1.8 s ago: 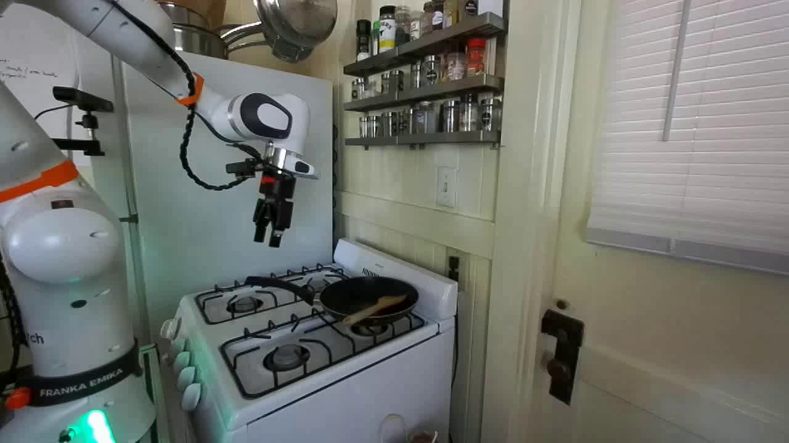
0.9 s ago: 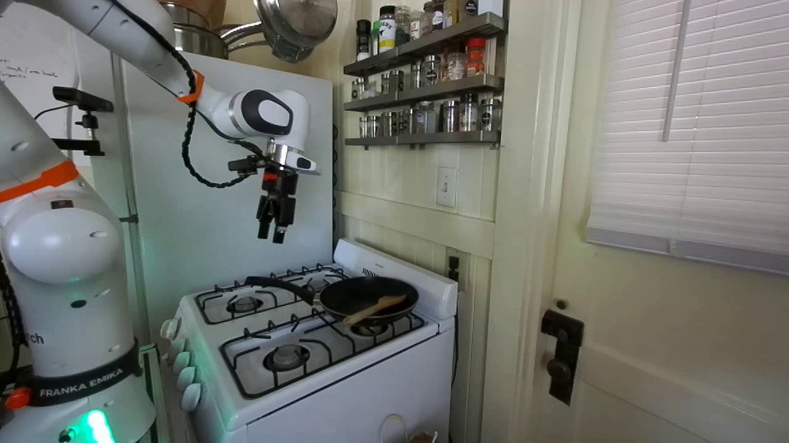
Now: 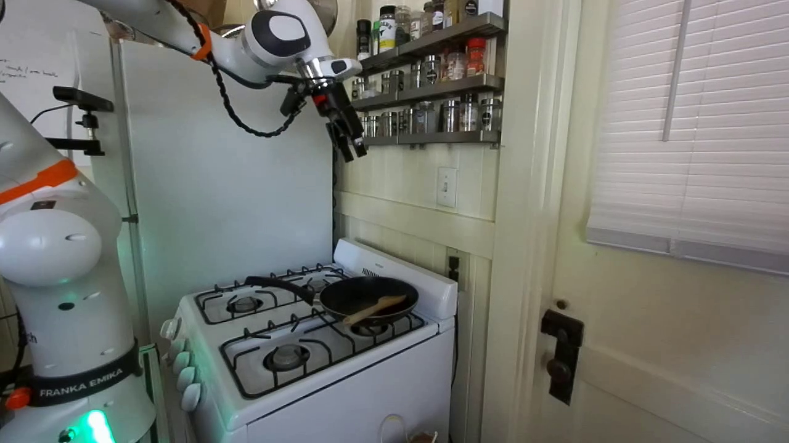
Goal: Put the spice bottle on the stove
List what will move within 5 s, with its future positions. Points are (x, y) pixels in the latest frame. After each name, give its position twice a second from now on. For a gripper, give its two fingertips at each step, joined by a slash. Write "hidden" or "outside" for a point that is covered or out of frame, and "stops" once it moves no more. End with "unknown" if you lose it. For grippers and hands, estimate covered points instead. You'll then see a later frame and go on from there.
clear glass spice bottle with silver lid: (433, 71) (433, 71) (433, 71) (433, 71) (433, 71) (433, 71) (433, 71) (432, 70) (432, 69) (423, 70) (410, 72)
gripper: (363, 156)/(351, 162) (394, 109)/(379, 116) (398, 106)/(382, 114) (416, 87)/(397, 95) (431, 79)/(410, 86) (437, 70)/(415, 78) (441, 72)/(419, 80) (439, 78)/(427, 82) (440, 67)/(429, 71) (432, 68)/(421, 72) (421, 74)/(411, 79)

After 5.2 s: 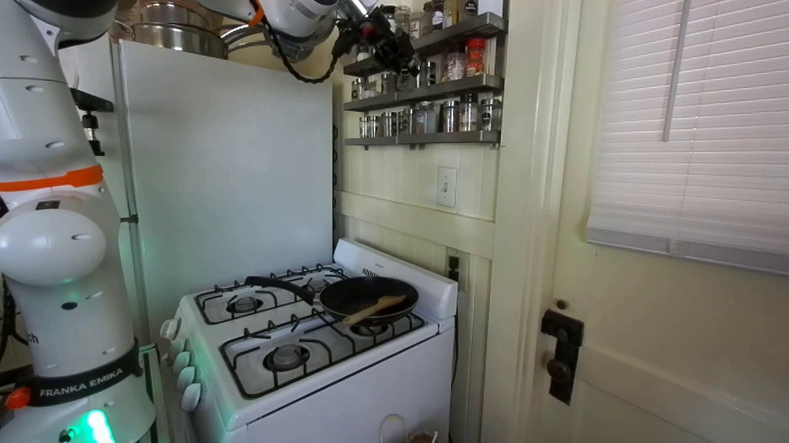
clear glass spice bottle with silver lid: (404, 74) (386, 93) (366, 122) (346, 155) (334, 173) (328, 198) (317, 215) (317, 227) (322, 223) (328, 221) (336, 228)
gripper: (417, 75)/(408, 79) (400, 90)/(390, 93) (372, 133)/(361, 132) (339, 178)/(331, 172) (338, 178)/(331, 172) (329, 209)/(324, 198) (309, 229)/(309, 216) (307, 238)/(312, 226) (314, 233)/(319, 223) (318, 230)/(324, 220) (321, 233)/(327, 222)

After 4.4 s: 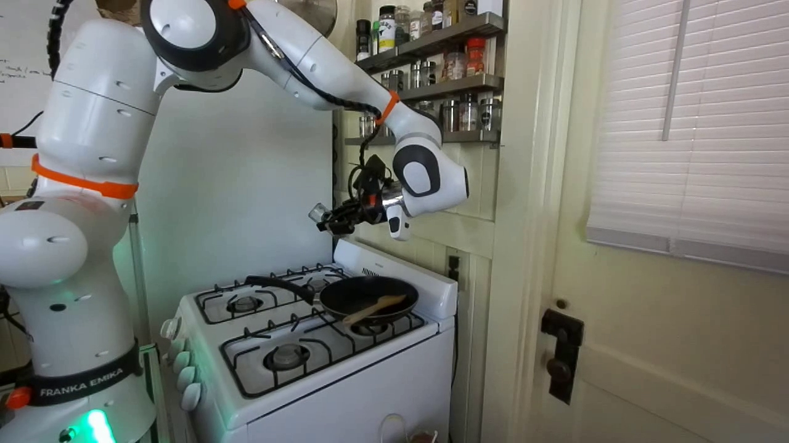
clear glass spice bottle with silver lid: (327, 220) (334, 226) (342, 233) (342, 236) (335, 230) (334, 208) (350, 176) (375, 143) (400, 109) (408, 92) (409, 88)
gripper: (318, 228)/(325, 219) (319, 233)/(325, 223) (333, 236)/(339, 225) (338, 245)/(343, 234) (331, 240)/(333, 231) (329, 220)/(331, 214) (343, 185)/(342, 183) (379, 150)/(374, 152) (411, 113)/(402, 117) (419, 93)/(409, 98) (420, 91)/(410, 96)

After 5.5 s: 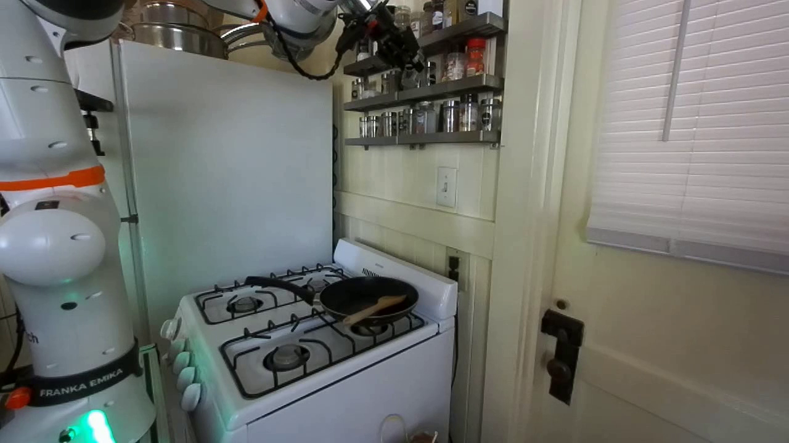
clear glass spice bottle with silver lid: (413, 70) (416, 74) (420, 69) (424, 68) stops
gripper: (422, 70)/(412, 76) (427, 75)/(417, 80) (430, 69)/(420, 74) (436, 68)/(426, 73) stops

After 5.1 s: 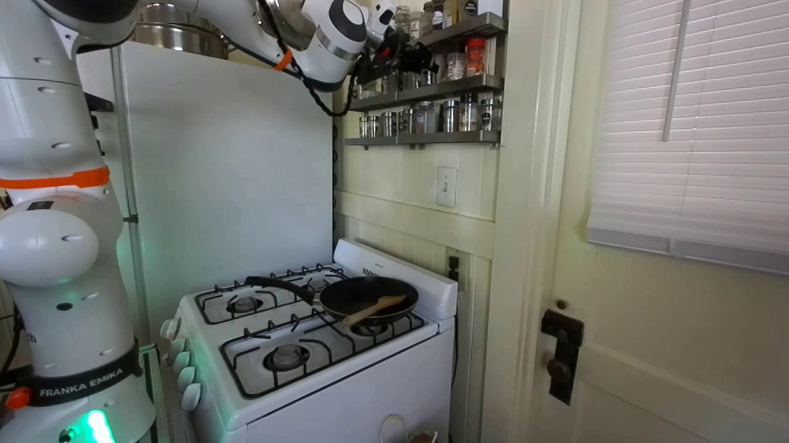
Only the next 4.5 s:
gripper: (437, 70)/(427, 74) (439, 75)/(429, 78) (439, 77)/(427, 81) (437, 82)/(420, 85) (427, 78)/(412, 82) (424, 68)/(414, 72) (422, 68)/(421, 69) (427, 64)/(427, 64) (416, 72)/(416, 72) (386, 79)/(386, 79)

